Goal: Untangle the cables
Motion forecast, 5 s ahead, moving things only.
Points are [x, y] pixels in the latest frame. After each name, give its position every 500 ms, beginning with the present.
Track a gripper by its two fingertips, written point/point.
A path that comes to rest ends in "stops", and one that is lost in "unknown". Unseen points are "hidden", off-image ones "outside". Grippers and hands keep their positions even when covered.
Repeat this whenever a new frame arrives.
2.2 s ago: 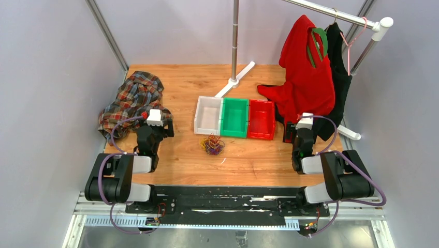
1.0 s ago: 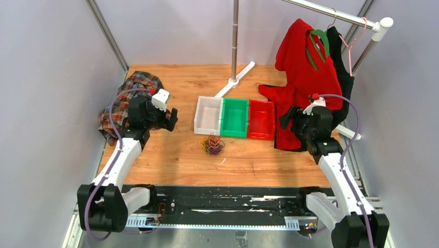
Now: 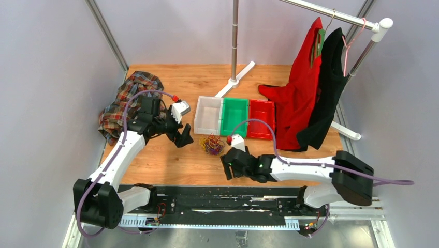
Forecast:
robot's left gripper: [183, 127]/[193, 140] [183, 130]/[193, 143] [183, 131]/[193, 144] [184, 132]/[193, 146] [190, 132]/[198, 145] [191, 132]/[200, 142] [191, 134]/[199, 144] [193, 136]/[199, 146] [204, 137]/[210, 145] [212, 138]/[213, 139] [210, 136]/[210, 136]
robot's right gripper: [226, 170]/[239, 165] [210, 154]/[224, 149] [211, 155]/[218, 152] [221, 151]/[221, 151] [218, 149]/[225, 148] [212, 149]/[212, 149] [207, 146]/[207, 146] [210, 145]/[211, 145] [220, 153]/[228, 149] [230, 151]/[236, 148] [224, 149]/[236, 143]

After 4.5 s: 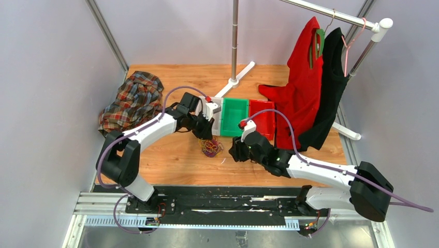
red cable: [211, 145] [210, 148] [208, 151] [208, 151] [208, 148] [203, 131] [197, 103] [187, 78] [189, 94] [192, 135] [182, 155]
yellow cable: [211, 146] [210, 150] [209, 153] [210, 154] [209, 154] [216, 157] [222, 159] [225, 162] [227, 161] [226, 160] [226, 164]
purple cable: [211, 150] [209, 154] [207, 157] [208, 156] [207, 155] [215, 157] [222, 160] [225, 164] [227, 165] [226, 166] [227, 170]
robot's left gripper: [212, 138]/[212, 138] [210, 136]/[210, 136] [206, 135]/[206, 135] [205, 133]/[205, 133] [205, 122]/[205, 122] [198, 98]/[198, 98] [180, 59]/[180, 59] [161, 21]/[161, 21] [147, 9]/[147, 9] [168, 109]/[168, 109] [167, 127]/[178, 142]
robot's right gripper: [230, 150]/[236, 148] [223, 148]/[235, 142] [209, 140]/[221, 133] [205, 137]/[217, 130] [202, 138]/[213, 133] [207, 144]/[218, 140] [215, 151]/[225, 148] [216, 155]/[227, 151] [219, 160]/[229, 156] [220, 152]/[221, 152] [220, 162]/[220, 161]

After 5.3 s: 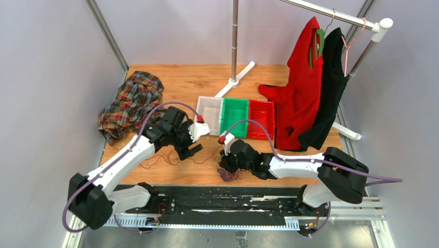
red cable: [176, 159] [174, 160] [174, 159] [176, 154] [191, 138] [189, 130] [182, 126] [182, 131] [184, 132] stops
yellow cable: [227, 169] [226, 168] [225, 168] [222, 164] [216, 155] [201, 146] [183, 136] [192, 144] [191, 148] [188, 148] [196, 156]
purple cable: [229, 174] [229, 175] [228, 176] [226, 172] [218, 163] [202, 152] [183, 141] [198, 147] [198, 151] [194, 153] [203, 161]
robot's left gripper: [188, 139]/[193, 155] [203, 149]/[207, 163] [205, 155]/[209, 165] [206, 142]/[206, 142] [191, 117]/[191, 117] [189, 119]/[189, 119] [182, 104]/[182, 104] [176, 95]/[176, 95] [183, 103]/[183, 103] [183, 108]/[183, 108] [183, 108]/[183, 108]
robot's right gripper: [220, 164]/[221, 163] [220, 166]/[221, 165] [218, 165]/[219, 164] [219, 164]/[220, 163] [221, 165]/[231, 155] [201, 148]/[211, 138] [200, 148]/[203, 145] [200, 151]/[210, 139] [192, 137]/[201, 128] [187, 133]/[199, 122] [203, 138]/[215, 128]

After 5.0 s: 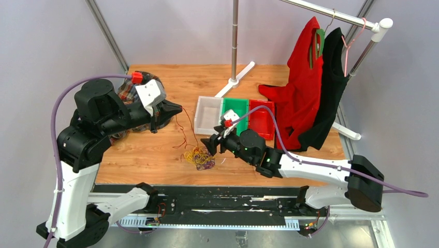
red cable: [185, 134] [185, 131] [185, 130] [183, 122] [171, 85] [183, 77] [203, 78] [206, 82] [209, 101] [208, 106] [209, 109]
yellow cable: [197, 157] [191, 149] [194, 150] [201, 155] [215, 166] [222, 169] stops
purple cable: [204, 162] [197, 153] [204, 153] [214, 156] [226, 168] [232, 171] stops
robot's left gripper: [183, 108]/[183, 108] [185, 107]/[185, 107] [184, 107]/[184, 107] [182, 97]/[182, 97] [166, 42]/[166, 42] [168, 18]/[168, 18] [198, 31]/[198, 31] [206, 43]/[206, 43] [208, 67]/[208, 67] [209, 74]/[209, 74] [223, 79]/[223, 79]
robot's right gripper: [201, 139]/[213, 128] [198, 146]/[208, 133] [191, 137]/[195, 131] [197, 144]/[199, 142] [213, 158]/[217, 154] [211, 157]/[220, 150] [218, 132]/[229, 126] [227, 131]/[238, 127] [232, 132]/[244, 128] stops

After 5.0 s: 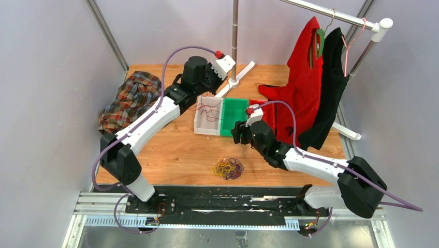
red cable: [209, 110] [209, 116] [209, 118] [209, 120] [209, 120] hidden [209, 116] stops
yellow cable: [223, 168] [223, 168] [223, 168] [223, 168] [223, 168] [223, 168] [222, 167] [223, 158] [221, 155] stops
purple cable: [233, 169] [233, 169] [233, 169] [233, 169] [233, 169] [233, 169] [233, 169] [231, 158] [226, 156] [224, 153] [224, 151]
robot's left gripper: [223, 79]/[223, 79] [222, 90]/[222, 90] [209, 98]/[209, 98] [213, 108]/[214, 109] [206, 88]/[216, 101] [214, 143]/[219, 157] [217, 156]/[220, 163] [223, 152]/[223, 152] [221, 144]/[221, 144] stops
robot's right gripper: [232, 130]/[243, 127] [238, 131]/[249, 129] [240, 132]/[251, 130] [244, 130]/[255, 128] [244, 132]/[255, 130] [245, 136]/[256, 133] [245, 142]/[256, 139] [245, 142]/[253, 140] [234, 145]/[245, 139] [221, 146]/[232, 139] [221, 145]/[227, 141]

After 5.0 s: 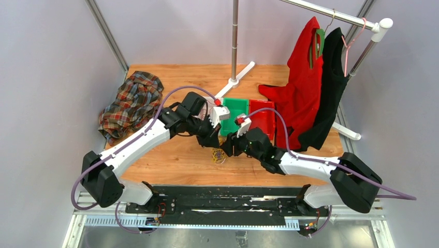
yellow cable: [220, 154] [228, 153] [233, 157] [225, 154] [226, 155] [222, 158] [222, 159] [222, 159] [224, 158] [231, 165] [232, 170]
purple cable: [224, 151] [232, 149] [237, 153] [230, 151] [229, 152] [228, 155] [228, 156] [228, 157] [230, 156] [232, 161] [233, 162]
robot's left gripper: [219, 146]/[219, 146] [212, 143]/[212, 143] [202, 134]/[209, 148] [214, 142]/[219, 150] [220, 151]/[220, 152] [215, 143]/[215, 143] [213, 144]/[216, 149] [215, 155]/[217, 158] [215, 152]/[215, 152] [218, 140]/[218, 141] [214, 160]/[217, 167]
robot's right gripper: [220, 145]/[227, 141] [233, 148]/[234, 148] [239, 151]/[240, 150] [228, 145]/[228, 145] [227, 147]/[227, 146] [228, 151]/[229, 151] [229, 154]/[231, 154] [232, 154]/[232, 154] [234, 158]/[235, 158] [243, 158]/[244, 158] [244, 159]/[245, 159]

